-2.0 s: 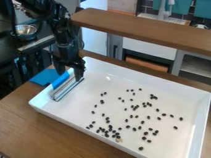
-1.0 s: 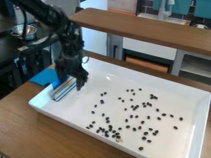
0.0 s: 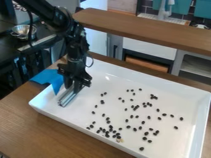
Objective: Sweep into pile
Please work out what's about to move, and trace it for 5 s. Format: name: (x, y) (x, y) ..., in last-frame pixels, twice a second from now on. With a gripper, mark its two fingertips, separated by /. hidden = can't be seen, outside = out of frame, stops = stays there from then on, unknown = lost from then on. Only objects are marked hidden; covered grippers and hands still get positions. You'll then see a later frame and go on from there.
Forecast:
silver aluminum bar: (74, 92) (81, 101) (90, 109) (104, 120) (118, 125) (138, 129) (126, 113) (109, 88) (97, 83) (96, 83) (97, 86)
black beans: (130, 118) (130, 118) (130, 119) (132, 120) (134, 122) (138, 124) stops
black robot gripper: (68, 88)/(76, 93) (76, 96)/(84, 101) (84, 103)/(94, 108) (98, 113)/(108, 120) (113, 120)/(123, 127) (132, 126)/(144, 133) (120, 109)/(131, 115) (104, 83)/(113, 88) (93, 79)/(100, 84) (92, 80)/(99, 85) (93, 82)/(100, 88)

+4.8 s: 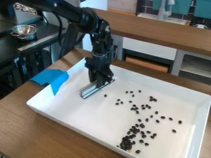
silver aluminum bar: (97, 86) (100, 89) (114, 99) (128, 109) (125, 105) (118, 97) (111, 89) (112, 88) (117, 92) (122, 96) (123, 97)
black beans: (139, 125) (139, 125) (140, 126) (142, 127) (143, 128) (144, 129) (146, 130) stops
black robot gripper: (92, 82)/(100, 87) (96, 85)/(103, 90) (110, 95)/(118, 101) (124, 105)/(132, 112) (121, 101)/(129, 108) (114, 93)/(122, 99) (107, 85)/(114, 90) (107, 84)/(115, 89) (114, 88)/(121, 93) (119, 91)/(126, 97) (121, 92)/(128, 99)

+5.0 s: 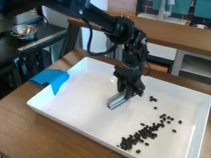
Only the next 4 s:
silver aluminum bar: (123, 97) (132, 104) (141, 111) (150, 118) (141, 111) (128, 101) (113, 94) (98, 91) (82, 89)
black robot gripper: (121, 92)/(128, 99) (129, 99)/(136, 106) (137, 106)/(144, 113) (145, 112)/(152, 120) (136, 105)/(142, 113) (122, 95)/(129, 102) (108, 89)/(115, 95) (92, 86)/(100, 92) (77, 84)/(84, 89)

